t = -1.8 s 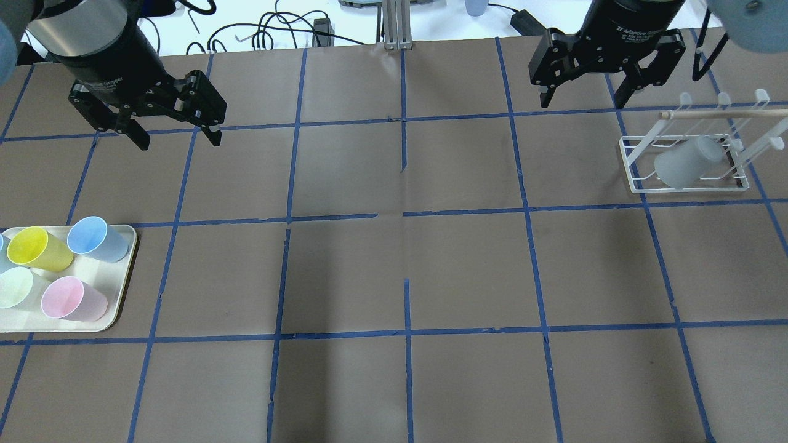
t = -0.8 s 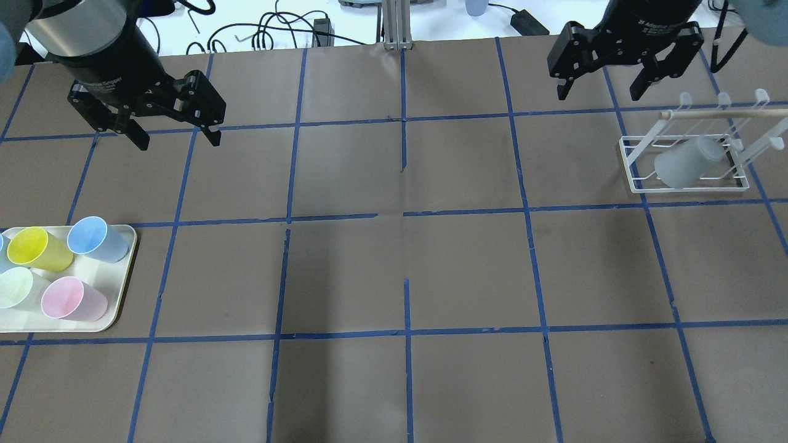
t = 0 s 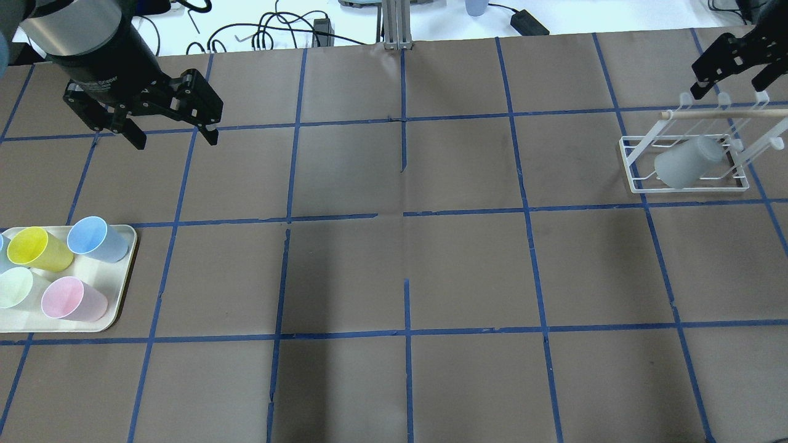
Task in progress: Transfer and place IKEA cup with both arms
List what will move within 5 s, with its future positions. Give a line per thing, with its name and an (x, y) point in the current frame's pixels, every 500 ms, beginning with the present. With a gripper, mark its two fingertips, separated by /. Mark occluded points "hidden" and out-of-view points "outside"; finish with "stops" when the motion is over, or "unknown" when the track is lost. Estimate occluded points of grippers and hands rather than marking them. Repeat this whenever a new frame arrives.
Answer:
robot's right gripper: (698, 94)/(754, 87) (706, 115)/(750, 98) (717, 126)/(747, 98) (708, 142)/(733, 114) (695, 156)/(719, 126) (687, 159)/(710, 129) (684, 163)/(706, 135) (688, 160)/(708, 135) (686, 162)/(707, 137) stops

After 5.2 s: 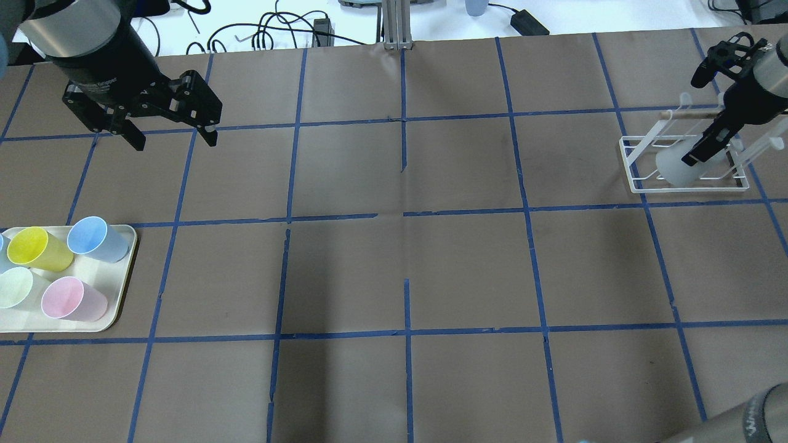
pale grey-white plastic cup: (691, 160) (706, 147) (739, 127) (672, 120) (589, 117) (516, 104) (478, 99) (431, 103) (409, 113) (402, 110) (403, 111)
robot's left gripper: (145, 145)/(211, 141) (144, 145)/(211, 141) (144, 144)/(211, 140) (162, 146)/(221, 138) (192, 155)/(231, 129) (263, 154)/(275, 109) (333, 163)/(334, 110) (363, 169)/(356, 108) (396, 173)/(388, 109) (403, 176)/(395, 116) (409, 160)/(406, 130)
robot's right gripper: (688, 160)/(706, 139) (711, 146)/(729, 124) (744, 122)/(768, 98) (675, 111)/(698, 98) (589, 108)/(604, 110) (524, 82)/(533, 103) (464, 76)/(473, 101) (441, 83)/(451, 107) (418, 90)/(430, 114) stops

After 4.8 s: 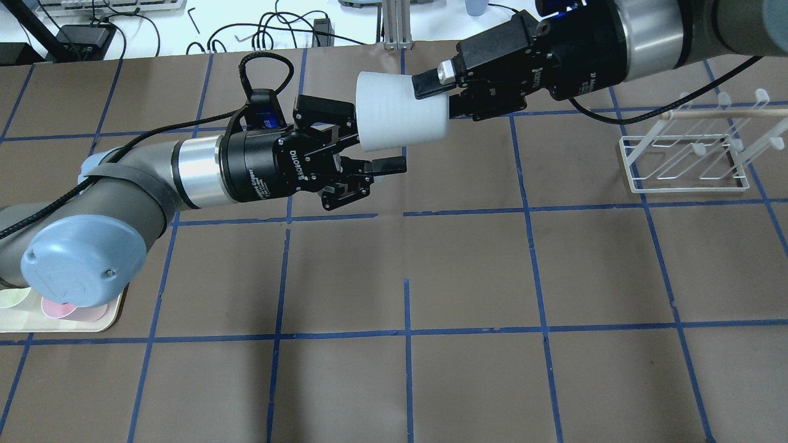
pale grey-white plastic cup: (401, 110) (405, 114) (393, 129) (351, 163) (303, 198) (213, 234) (94, 252) (33, 270) hidden hidden hidden
robot's left gripper: (408, 165)/(404, 126) (410, 146)/(410, 143) (407, 140)/(407, 138) (379, 173)/(379, 171) (292, 216)/(293, 215) (199, 247)/(201, 247) (78, 251)/(79, 251) outside outside outside outside
robot's right gripper: (413, 89)/(425, 112) (415, 86)/(428, 114) (419, 80)/(435, 114) (420, 69)/(438, 102) (440, 109)/(467, 129) (489, 159)/(528, 165) (549, 163)/(603, 161) (586, 133)/(653, 136) (558, 114)/(626, 119) (539, 109)/(605, 111) (539, 110)/(604, 111)

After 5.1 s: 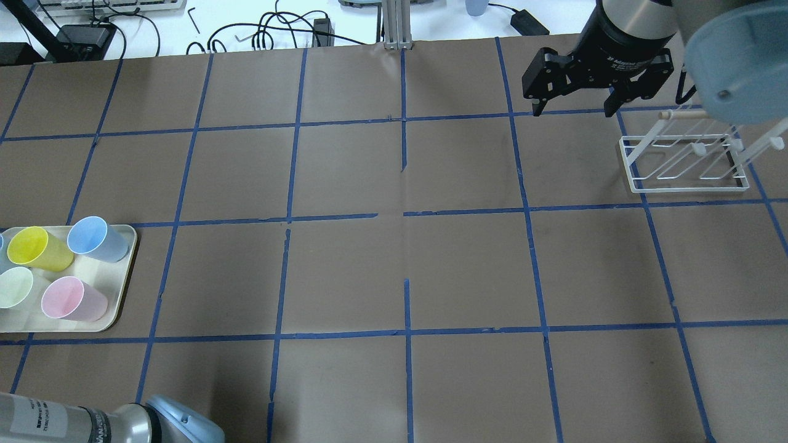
robot's left gripper: outside outside outside outside outside outside outside outside outside/(32, 189) (57, 167)/(123, 169) (143, 169)/(210, 170)

